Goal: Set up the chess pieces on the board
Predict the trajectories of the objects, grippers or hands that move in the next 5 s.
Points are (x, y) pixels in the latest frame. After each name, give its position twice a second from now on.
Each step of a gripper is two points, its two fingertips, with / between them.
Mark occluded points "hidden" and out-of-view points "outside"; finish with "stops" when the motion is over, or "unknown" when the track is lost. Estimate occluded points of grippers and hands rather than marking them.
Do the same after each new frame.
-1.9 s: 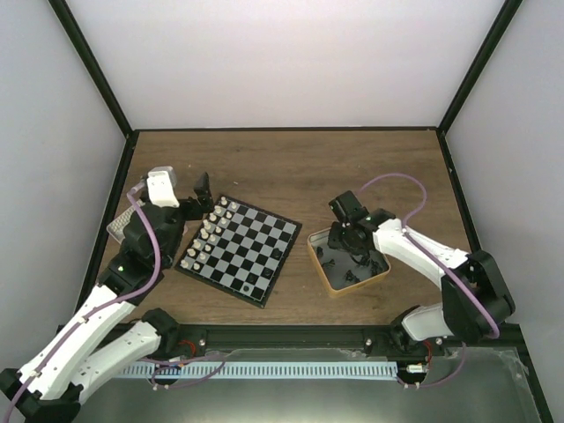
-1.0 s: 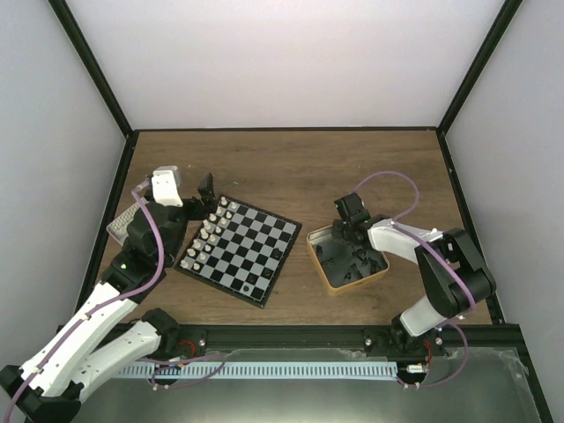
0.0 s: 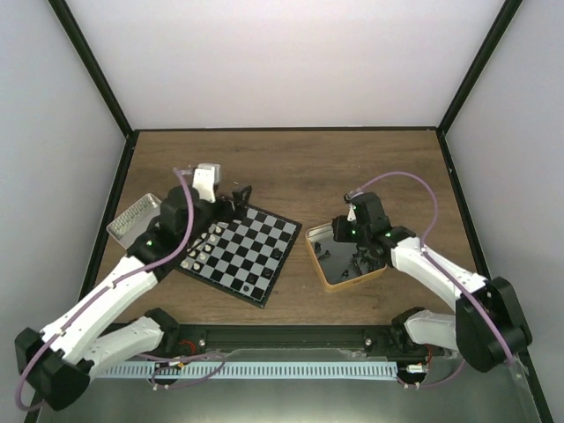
black chess pawn: hidden (308, 209) (295, 209) (289, 212) (287, 210) (286, 202) (285, 202) (284, 201) (277, 199) (266, 210) hidden
robot's left gripper: (220, 183)/(252, 188) (275, 199)/(295, 201) (288, 207)/(297, 204) (287, 209)/(291, 207) (286, 206)/(288, 205) (285, 196)/(286, 194) (285, 196)/(286, 194) (284, 198)/(284, 196) (270, 203)/(278, 194) (202, 181)/(229, 172) (148, 181)/(185, 169)
robot's right gripper: (334, 225)/(336, 225) (317, 215)/(318, 214) (291, 214)/(292, 214) (288, 215)/(289, 215) (284, 214)/(291, 209) (288, 206)/(290, 206) (283, 205)/(284, 206) (284, 203)/(284, 203) (280, 199)/(281, 199) (267, 219)/(268, 219) (251, 253)/(252, 252)

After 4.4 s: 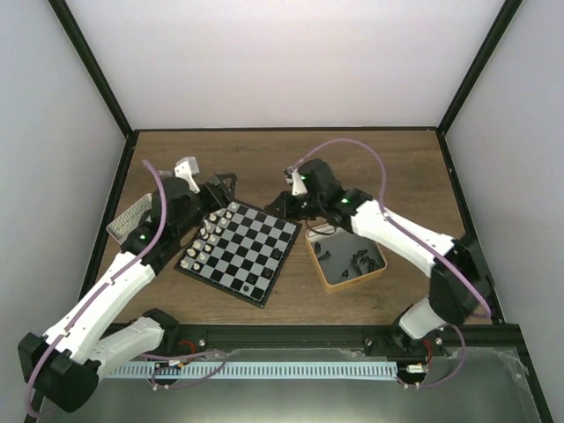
black chess pawn: (266, 210) hidden hidden (257, 269) stops
robot's left gripper: (216, 185)/(236, 176) (156, 180)/(192, 169) (139, 189)/(175, 173) (138, 190)/(174, 173) (139, 190)/(175, 173) (137, 189)/(173, 173) (155, 181)/(190, 174) (173, 175)/(209, 174) (175, 175)/(210, 175) (174, 175)/(209, 174) (184, 176)/(218, 178)
robot's right gripper: (270, 210)/(271, 210) (253, 246)/(255, 246) (256, 265)/(257, 264) (258, 268)/(259, 267) (256, 269)/(260, 266) (249, 264)/(257, 259) (301, 219)/(311, 220) (330, 243)/(337, 247) (325, 249)/(332, 255) (326, 248)/(330, 252) (329, 239)/(333, 244)

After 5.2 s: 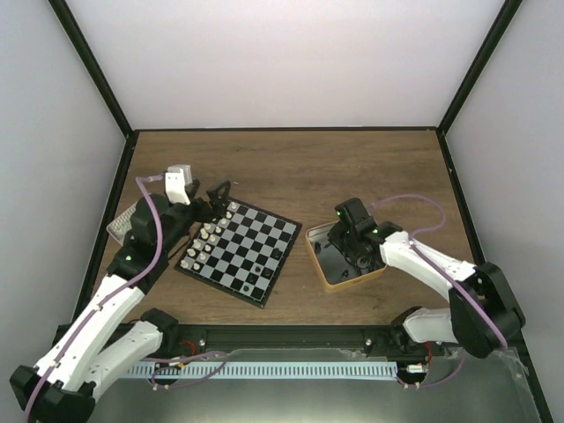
black chess piece: (328, 245) (317, 230) (299, 220) (290, 218) (288, 218) (286, 218) hidden hidden (280, 242) stops
robot's left gripper: (200, 181)/(231, 184) (251, 210)/(269, 210) (276, 215)/(286, 216) (282, 217)/(289, 217) (284, 215)/(288, 215) (286, 217)/(287, 217) (277, 221)/(278, 221) (280, 228)/(282, 228) (279, 239)/(281, 240) (279, 241)/(281, 241) (278, 238)/(286, 242)
robot's right gripper: (333, 237)/(338, 242) (325, 222)/(327, 227) (303, 216)/(304, 221) (293, 210)/(294, 216) (291, 209)/(292, 214) (292, 208)/(294, 219) (323, 213)/(334, 225) (340, 214)/(354, 225) stops

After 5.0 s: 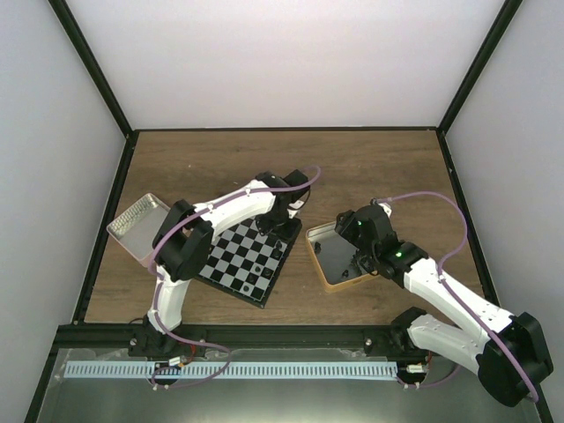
robot's left gripper: (278, 238)/(286, 242) (275, 238)/(285, 243) (279, 241)/(283, 244) (279, 239)/(287, 243) (282, 207)/(295, 213) (277, 205)/(291, 210) (276, 202)/(290, 206) stops
robot's right gripper: (340, 216)/(354, 227) (339, 216)/(353, 227) (339, 217)/(353, 227) (338, 218)/(353, 228) (328, 240)/(340, 245) (315, 243)/(325, 247) (322, 246)/(329, 248) (326, 246)/(336, 247) (330, 242)/(337, 243) stops

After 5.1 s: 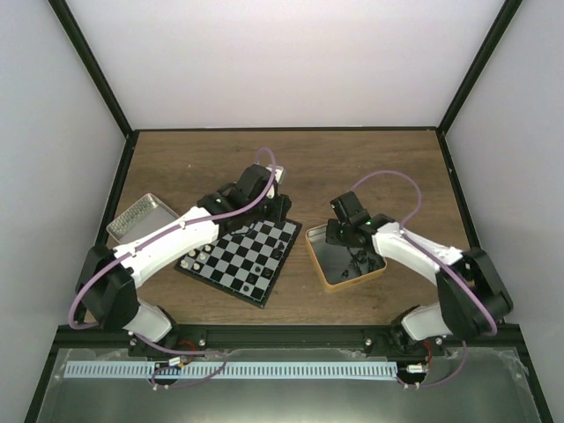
black chess knight: hidden (323, 194) (317, 195) (313, 196) (302, 198) (292, 200) hidden hidden hidden hidden (285, 235)
robot's left gripper: (275, 200)/(290, 204) (287, 187)/(305, 189) (304, 186)/(315, 188) (312, 192)/(314, 192) (307, 191)/(308, 191) (292, 195)/(292, 196) (289, 237)/(289, 238) (291, 223)/(292, 224) (287, 229)/(288, 229) stops
robot's right gripper: (333, 233)/(338, 234) (322, 200)/(327, 199) (312, 200)/(316, 197) (310, 202)/(313, 198) (307, 205)/(319, 197) (319, 203)/(332, 192) (318, 200)/(332, 192) (323, 197)/(339, 191) stops

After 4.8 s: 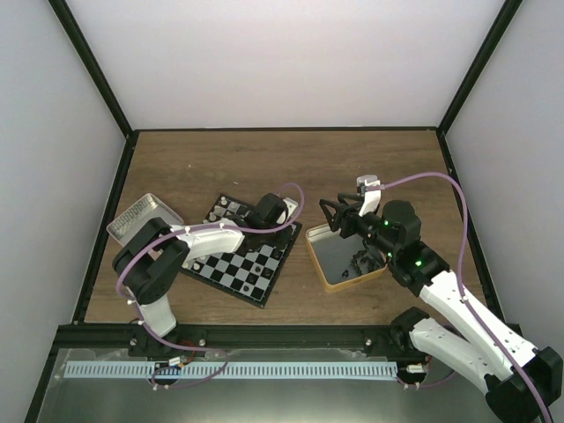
robot's left gripper: (286, 229)/(291, 233) (280, 205)/(292, 211) (245, 174)/(266, 180) (239, 177)/(261, 184) (239, 177)/(261, 183) (241, 178)/(262, 185) (241, 178)/(263, 185) (239, 178)/(260, 184) (197, 167)/(222, 167) (177, 174)/(204, 167) (176, 174)/(203, 167)
robot's right gripper: (322, 201)/(338, 196) (329, 204)/(346, 206) (356, 238)/(368, 246) (356, 253)/(369, 260) (352, 247)/(358, 250) (346, 242)/(356, 245) (351, 248)/(354, 248) (346, 233)/(347, 233) (293, 212)/(294, 212) (255, 250)/(257, 249) (258, 255)/(260, 255)

